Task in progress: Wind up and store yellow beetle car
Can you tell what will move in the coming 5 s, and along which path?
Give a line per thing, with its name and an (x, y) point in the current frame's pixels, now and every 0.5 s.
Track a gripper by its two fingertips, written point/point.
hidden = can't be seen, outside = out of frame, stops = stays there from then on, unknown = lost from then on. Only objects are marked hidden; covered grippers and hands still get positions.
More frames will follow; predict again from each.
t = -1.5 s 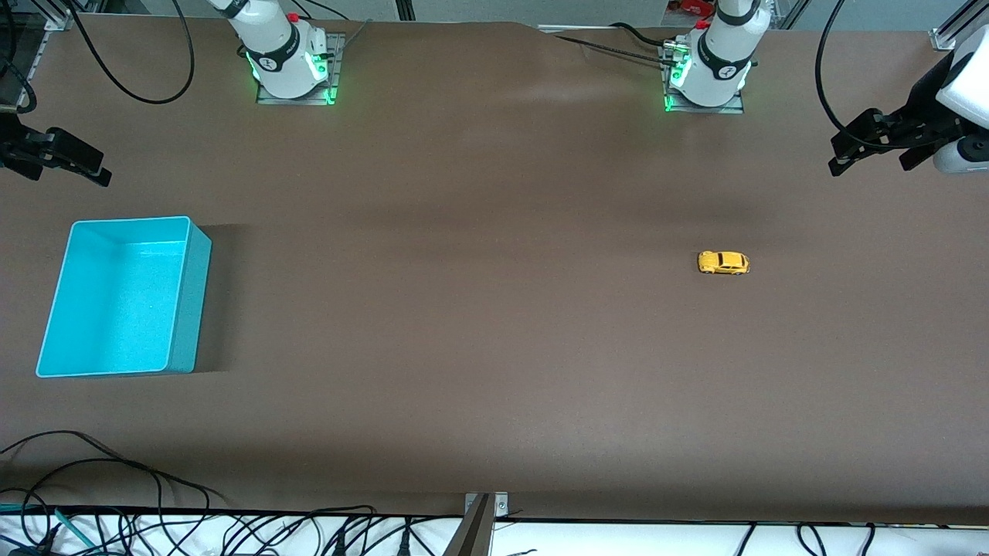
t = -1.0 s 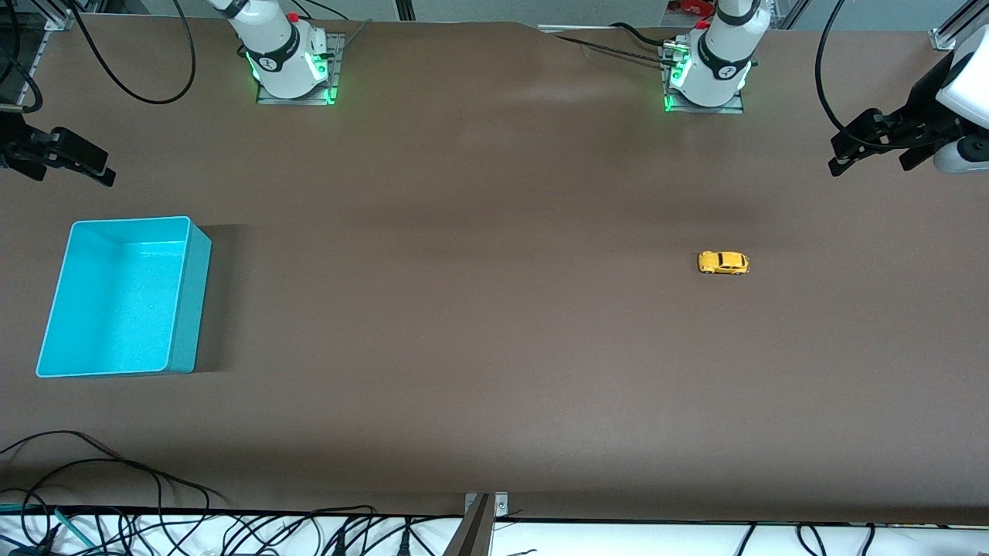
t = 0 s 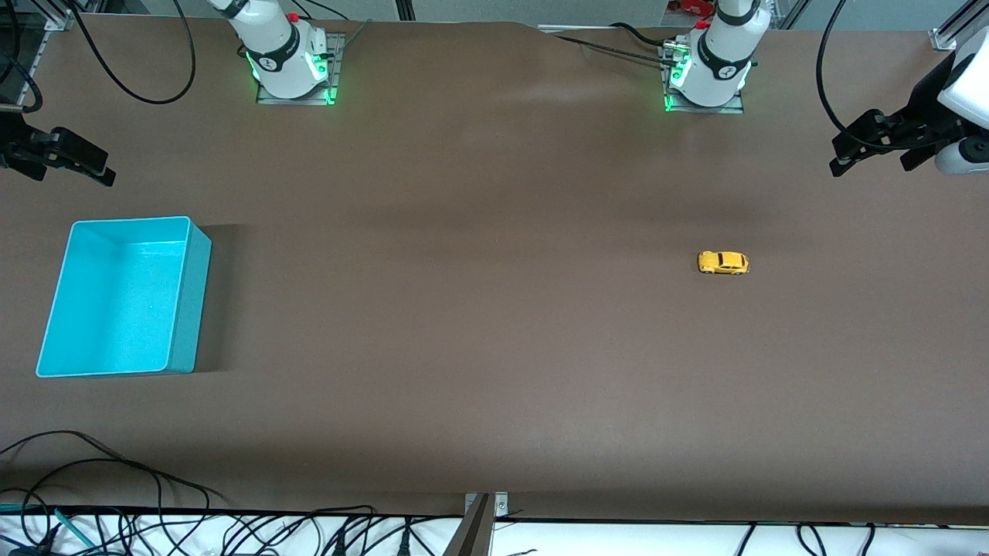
robot's left gripper: (836, 168)/(900, 163) (836, 168)/(900, 163) (838, 169)/(902, 163) (839, 169)/(903, 163) (839, 169)/(903, 163) (836, 169)/(901, 163) (808, 194)/(870, 191) (788, 200)/(846, 196) (775, 222)/(828, 217) (753, 243)/(801, 238) (736, 250)/(781, 246)

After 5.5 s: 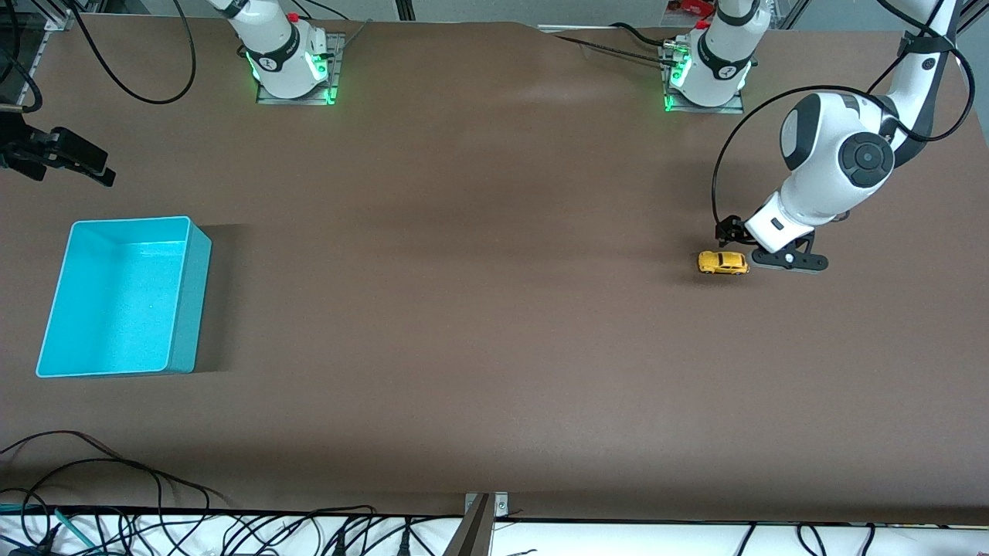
yellow beetle toy car: (723, 263) (723, 263) (723, 263) (723, 263) (723, 263) (723, 263) (723, 263) (730, 264) (746, 266) (760, 266) (768, 266)
robot's left gripper: (723, 242)/(767, 246) (726, 227)/(760, 254) (730, 228)/(745, 266) (731, 240)/(736, 277) (731, 243)/(735, 277) (730, 252)/(732, 270) (730, 254)/(732, 270) (735, 254)/(738, 270) (752, 255)/(755, 271) (767, 255)/(771, 270) (775, 255)/(779, 271)

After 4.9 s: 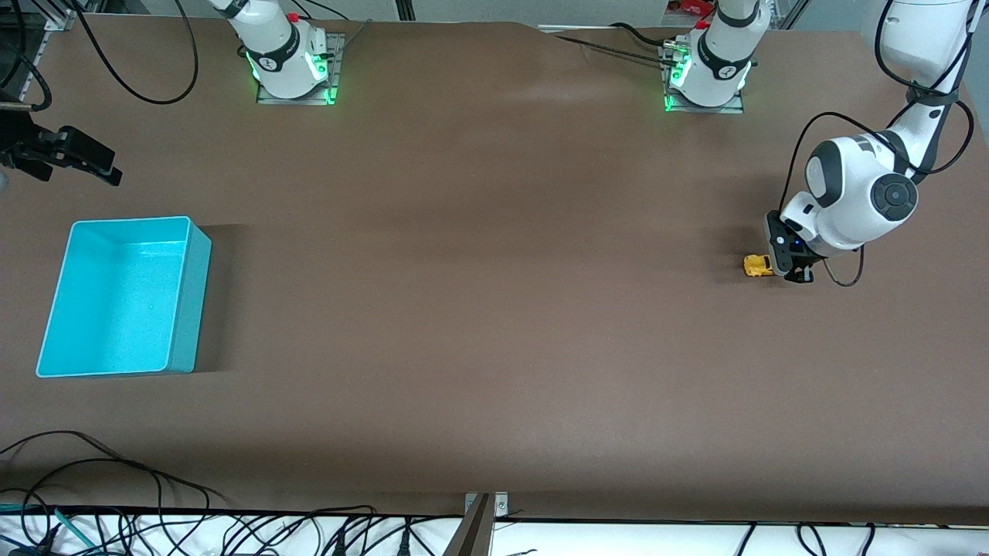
yellow beetle toy car: (768, 266) (768, 267) (716, 266) (654, 263) (506, 256) (399, 252) (355, 250) stops
robot's left gripper: (775, 255)/(779, 271) (776, 258)/(781, 277) (774, 255)/(782, 292) (773, 253)/(781, 290) (778, 257)/(789, 294) (788, 259)/(802, 297) (811, 244)/(828, 285) (846, 214)/(873, 258) (853, 158)/(899, 200) (813, 124)/(874, 147) (828, 127)/(891, 146)
robot's right gripper: (51, 175)/(115, 179) (51, 175)/(115, 179) (51, 175)/(115, 179) (51, 175)/(115, 179) (51, 175)/(115, 179) (51, 175)/(115, 179) (62, 180)/(124, 184) (130, 197)/(183, 216) (217, 215)/(250, 252) (279, 231)/(286, 275) (315, 234)/(316, 275)

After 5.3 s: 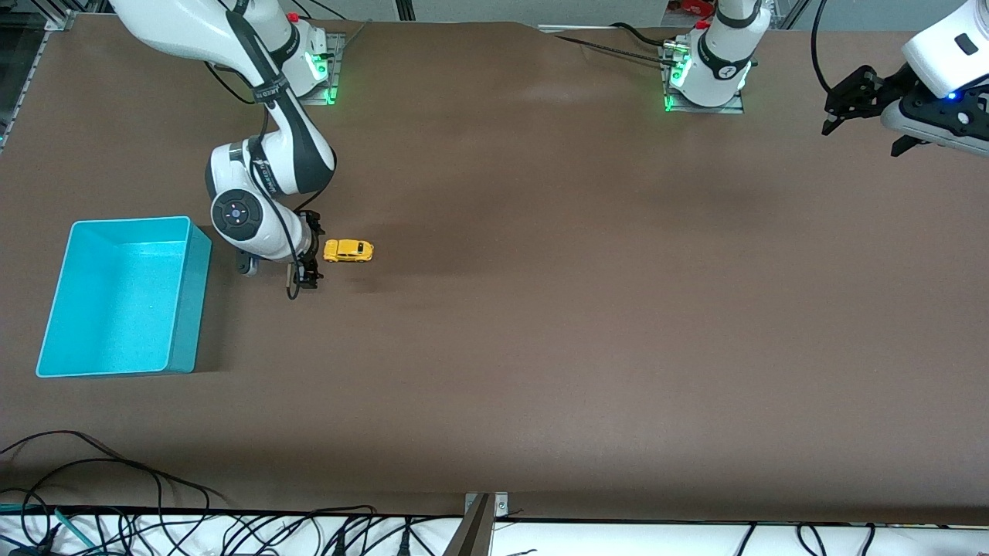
yellow beetle toy car: (349, 250) (349, 250) (350, 248) (345, 247) (334, 250) (272, 257) (184, 260) (131, 258) (136, 268) (148, 271) (150, 270)
robot's right gripper: (319, 235)/(318, 276) (335, 231)/(332, 271) (351, 229)/(348, 265) (353, 237)/(352, 258) (343, 238)/(343, 261) (271, 250)/(276, 275) (160, 251)/(177, 273) (124, 253)/(149, 262) (123, 264)/(147, 267) (137, 266)/(160, 267) (119, 267)/(161, 269)

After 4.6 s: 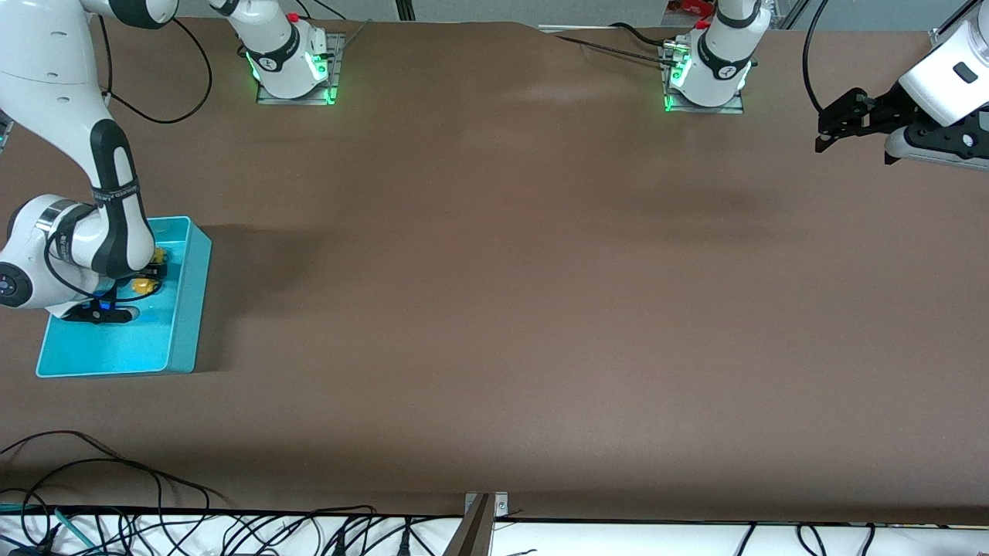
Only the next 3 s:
robot's right gripper: (135, 266)/(162, 267) (111, 265)/(155, 267) (42, 241)/(94, 245) outside/(50, 228) (32, 196)/(94, 203) (37, 172)/(102, 175) (37, 162)/(102, 164)

